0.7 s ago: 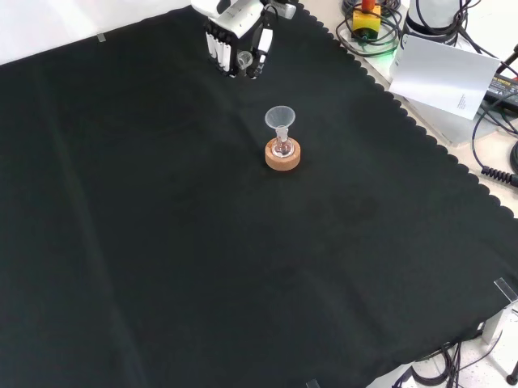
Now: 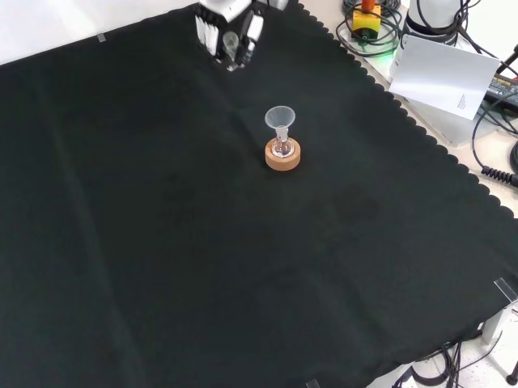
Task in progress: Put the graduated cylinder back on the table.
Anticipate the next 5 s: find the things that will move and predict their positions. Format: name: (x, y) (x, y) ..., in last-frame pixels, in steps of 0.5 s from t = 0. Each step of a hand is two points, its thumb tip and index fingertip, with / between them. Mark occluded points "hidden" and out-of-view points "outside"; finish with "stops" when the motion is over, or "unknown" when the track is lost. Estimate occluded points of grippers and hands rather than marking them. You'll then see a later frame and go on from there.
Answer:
clear graduated cylinder: (232, 50) (211, 36) (198, 59) (192, 96) (182, 106) (176, 113) (173, 118) (170, 124) (168, 126) stops
robot hand: (241, 64)/(222, 61) (219, 52)/(201, 49) (206, 73)/(189, 72) (200, 107)/(183, 107) (189, 118)/(172, 117) (183, 126)/(166, 124) (180, 132)/(164, 130) (177, 138)/(161, 136) (176, 137)/(156, 136) (177, 131)/(149, 133) (178, 128)/(145, 131)

